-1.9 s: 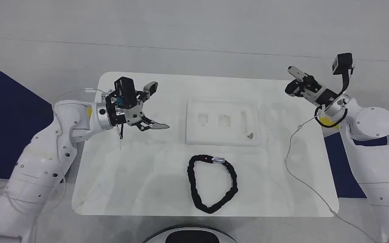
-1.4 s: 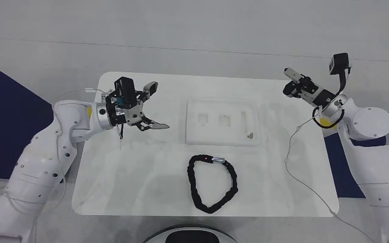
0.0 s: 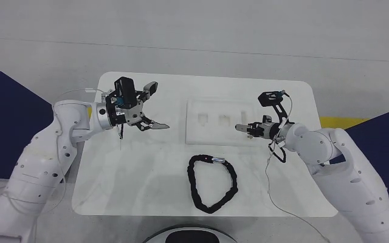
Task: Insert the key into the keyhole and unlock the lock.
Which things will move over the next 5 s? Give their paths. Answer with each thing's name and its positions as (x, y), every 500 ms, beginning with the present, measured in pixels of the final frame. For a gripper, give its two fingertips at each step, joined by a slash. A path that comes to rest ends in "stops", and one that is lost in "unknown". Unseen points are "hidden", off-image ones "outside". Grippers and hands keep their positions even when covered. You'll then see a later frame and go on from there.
small metal key: (250, 135) hidden hidden hidden hidden hidden (249, 135) (262, 125) (272, 118) (280, 112) (281, 111)
robot's left gripper: (160, 88)/(169, 132) (160, 88)/(169, 132) (160, 88)/(169, 132) (160, 88)/(169, 132) (160, 88)/(169, 132) (160, 88)/(169, 132) (160, 88)/(169, 132) (160, 88)/(169, 132) (160, 88)/(169, 132) (173, 100)/(179, 144) (205, 132)/(201, 172)
robot's right gripper: (233, 129)/(262, 123) (233, 129)/(262, 123) (229, 139)/(257, 131) (231, 136)/(260, 132) (238, 134)/(253, 134) (242, 137)/(250, 137) (247, 134)/(248, 133) (256, 126)/(257, 126) (276, 115)/(276, 115) (282, 110)/(283, 110) (282, 110)/(283, 110)

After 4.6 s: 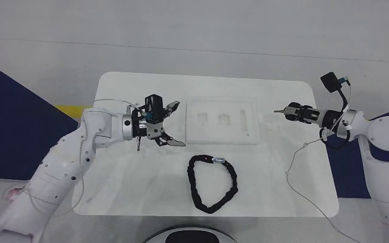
small metal key: (281, 111) (281, 111) (281, 111) (281, 111) (281, 111) (281, 111) (281, 111) (281, 111) (276, 116) (266, 124) (257, 133)
black chain lock: (212, 182) (212, 182) (212, 182) (212, 182) (212, 182) (212, 182) (212, 182) (213, 181) (213, 178) (215, 172) (216, 166)
robot's left gripper: (181, 107)/(185, 150) (208, 136)/(202, 176) (209, 138)/(203, 177) (213, 144)/(206, 184) (216, 150)/(206, 186) (217, 150)/(209, 181) (220, 155)/(215, 175) (219, 160)/(218, 165) (230, 150)/(229, 152) (227, 141)/(227, 144) (228, 138)/(228, 141)
robot's right gripper: (282, 110)/(283, 110) (282, 110)/(283, 110) (282, 110)/(283, 110) (282, 110)/(283, 110) (282, 110)/(283, 110) (282, 110)/(283, 110) (282, 110)/(283, 110) (282, 110)/(283, 110) (279, 113)/(279, 113) (269, 125)/(269, 125) (258, 134)/(258, 134)

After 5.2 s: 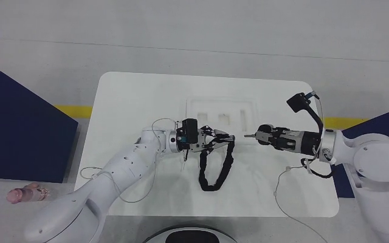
small metal key: (253, 136) (246, 137) (247, 135) (249, 141) (246, 144) (241, 142) (238, 141) (237, 141) (236, 142) (234, 142) (233, 141)
robot's right gripper: (253, 135)/(253, 135) (250, 135)/(250, 135) (249, 134)/(249, 134) (251, 140)/(251, 140) (247, 144)/(248, 144) (240, 143)/(241, 143) (238, 139)/(238, 139) (239, 141)/(239, 141) (237, 142)/(237, 142) (232, 142)/(232, 142) (229, 141)/(229, 141)

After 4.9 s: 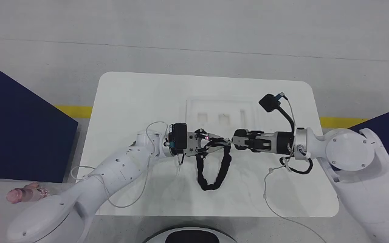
robot's right gripper: (230, 141)/(230, 141) (230, 141)/(240, 136) (240, 146)/(244, 143) (235, 144)/(236, 144) (233, 142)/(235, 141) (249, 150)/(258, 119) (255, 162)/(264, 117) (251, 164)/(261, 114) (242, 164)/(250, 117) (239, 160)/(242, 129) (233, 155)/(234, 137)

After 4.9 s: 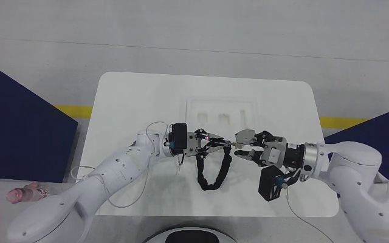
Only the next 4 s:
small metal key: (237, 145) (237, 145) (237, 142) (238, 139) (238, 137) (232, 130) (226, 124) (223, 121) (223, 121)
black chain lock: (215, 165) (215, 165) (215, 163) (215, 162) (215, 160) (212, 155) (208, 150) stops
robot's left gripper: (225, 144)/(225, 147) (225, 144)/(225, 147) (225, 144)/(225, 147) (225, 144)/(225, 147) (223, 135)/(223, 138) (207, 113)/(208, 115) (194, 89)/(203, 122) (162, 63)/(174, 104) (148, 54)/(162, 98)
robot's right gripper: (234, 157)/(235, 135) (234, 155)/(234, 139) (234, 155)/(234, 152) (233, 152)/(233, 151) (232, 154)/(241, 125) (245, 150)/(263, 118) (252, 127)/(274, 109) (275, 94)/(301, 89) (286, 80)/(313, 80)

